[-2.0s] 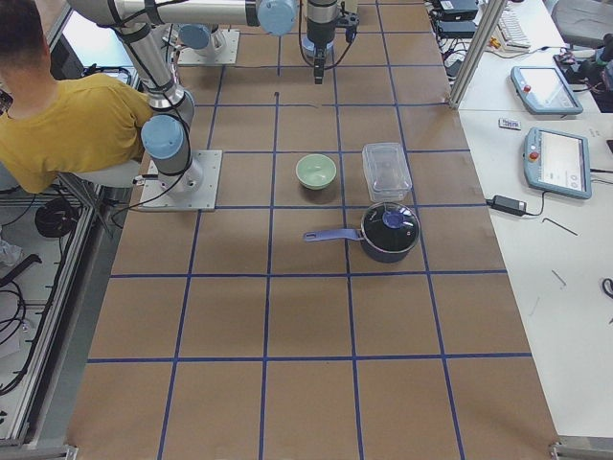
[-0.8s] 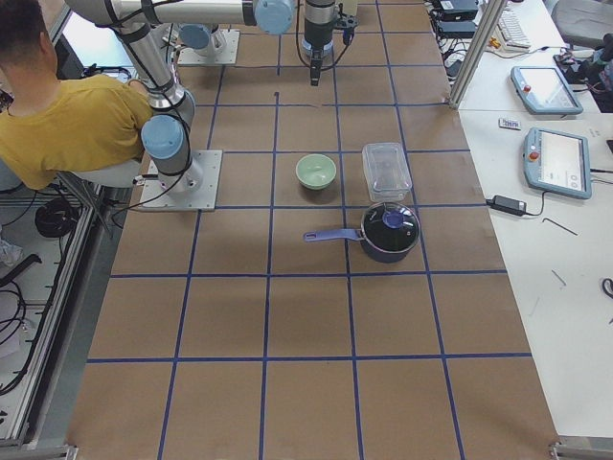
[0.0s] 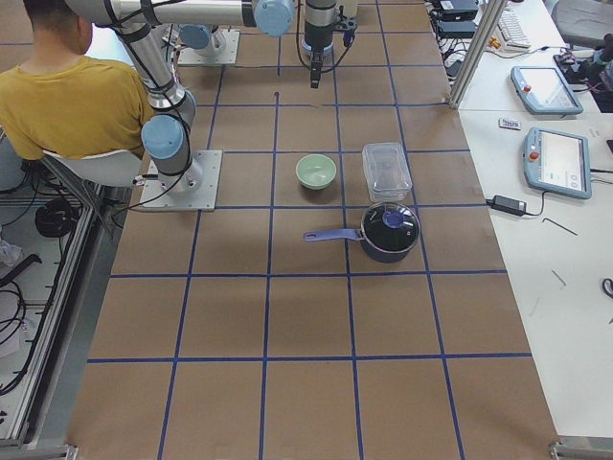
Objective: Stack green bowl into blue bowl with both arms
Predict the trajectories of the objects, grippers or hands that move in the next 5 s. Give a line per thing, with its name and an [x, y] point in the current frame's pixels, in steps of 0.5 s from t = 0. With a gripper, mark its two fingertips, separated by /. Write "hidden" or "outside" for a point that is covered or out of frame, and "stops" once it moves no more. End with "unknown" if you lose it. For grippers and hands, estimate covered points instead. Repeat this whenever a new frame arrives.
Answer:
blue bowl: [317, 46] [317, 46] hidden hidden hidden hidden [322, 62] [327, 70] [339, 86] [343, 93] [345, 97]
left gripper: [314, 88]/[315, 83] [314, 89]/[315, 84] [315, 108]/[316, 102] [315, 129]/[318, 123] [315, 143]/[317, 137] [314, 152]/[317, 147] [313, 162]/[316, 156] [309, 168]/[312, 162] [302, 171]/[307, 165] [303, 168]/[307, 163] [306, 163]/[308, 160]
right gripper: outside outside outside outside outside outside [320, 56]/[320, 53] [325, 63]/[325, 60] [335, 78]/[335, 75] [343, 78]/[343, 73] [351, 74]/[351, 68]

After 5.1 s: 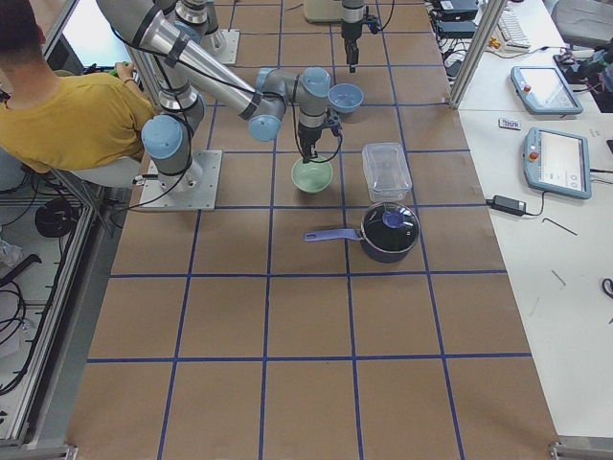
green bowl: [311, 175] [319, 145] [327, 114] [334, 96] [341, 92] stops
left gripper: [306, 162]/[308, 159] [318, 133]/[319, 130] [329, 105]/[330, 102] [338, 87]/[339, 84] [345, 83]/[346, 80] [350, 80]/[351, 77] [349, 81]/[351, 76] [347, 82]/[350, 77] [344, 87]/[346, 81] [341, 91]/[342, 85] [335, 93]/[337, 88]

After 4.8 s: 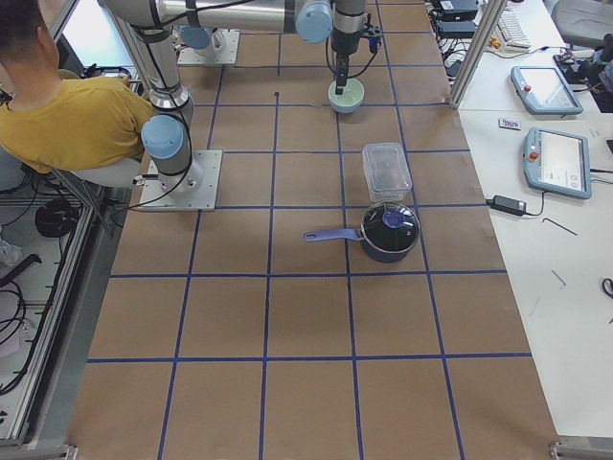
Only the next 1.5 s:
left gripper: [339, 94]/[340, 88] [329, 93]/[331, 87] [322, 92]/[324, 86] [320, 91]/[322, 86]

